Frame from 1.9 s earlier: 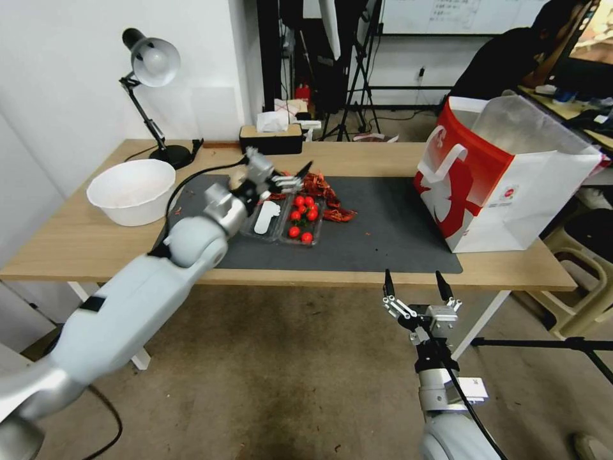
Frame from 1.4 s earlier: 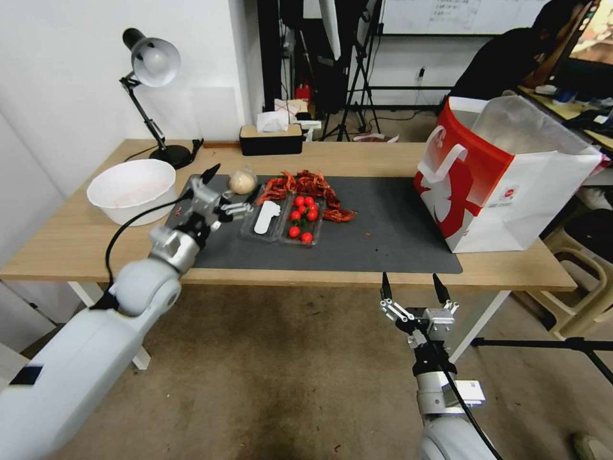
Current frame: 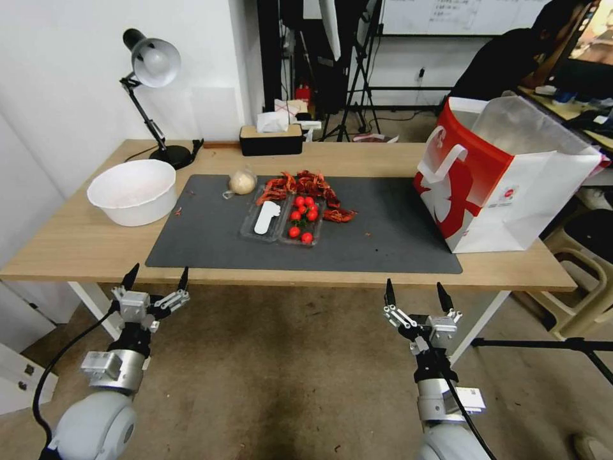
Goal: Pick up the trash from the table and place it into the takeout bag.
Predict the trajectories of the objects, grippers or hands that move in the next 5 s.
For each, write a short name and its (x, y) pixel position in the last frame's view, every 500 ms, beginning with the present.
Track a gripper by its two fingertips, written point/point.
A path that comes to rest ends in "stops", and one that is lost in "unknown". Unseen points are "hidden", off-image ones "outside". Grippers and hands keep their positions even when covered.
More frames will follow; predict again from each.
bun in clear plastic bag: (241, 183) (241, 183) (241, 183) (241, 183) (241, 183) (241, 183) (241, 183) (241, 182) (241, 181) (240, 179) (278, 162)
robot's left gripper: (140, 265)/(187, 268) (139, 272)/(186, 275) (142, 269)/(189, 272) (153, 246)/(198, 252) (184, 195)/(224, 201) (222, 177)/(255, 177) (226, 176)/(257, 177) (223, 178)/(254, 179) (230, 179)/(253, 180) (238, 180)/(246, 180) (246, 169)/(247, 170)

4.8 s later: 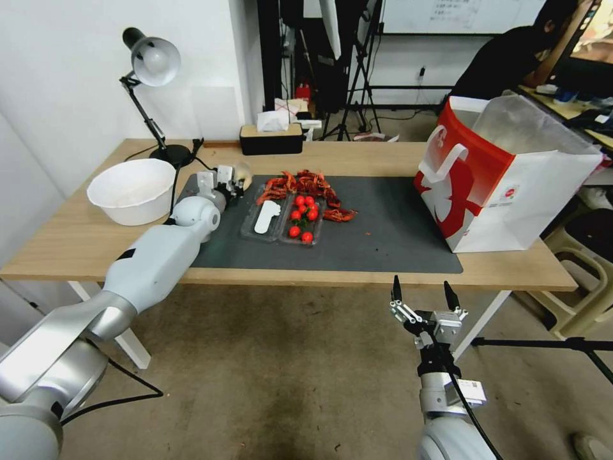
bun in clear plastic bag: (239, 177) (322, 144) (404, 110) (477, 87) (513, 106) (520, 117) hidden hidden hidden hidden hidden
robot's left gripper: (240, 182)/(242, 182) (285, 137)/(287, 137) (387, 91)/(389, 92) (471, 89)/(474, 90) (514, 111)/(517, 111) (512, 117)/(525, 121) (493, 113)/(537, 126) (483, 104)/(537, 119) (360, 114)/(398, 123) (284, 141)/(318, 147) (230, 162)/(266, 169)

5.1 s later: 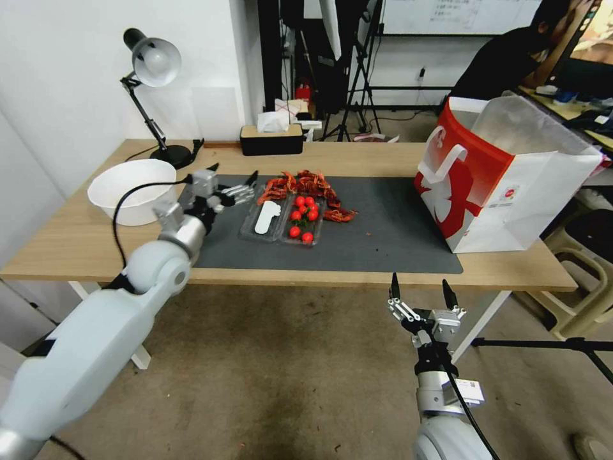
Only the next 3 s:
robot's left gripper: (219, 164)/(256, 172) (187, 194)/(228, 201) (160, 229)/(203, 231) (154, 260)/(198, 261) (152, 264)/(196, 265) stops

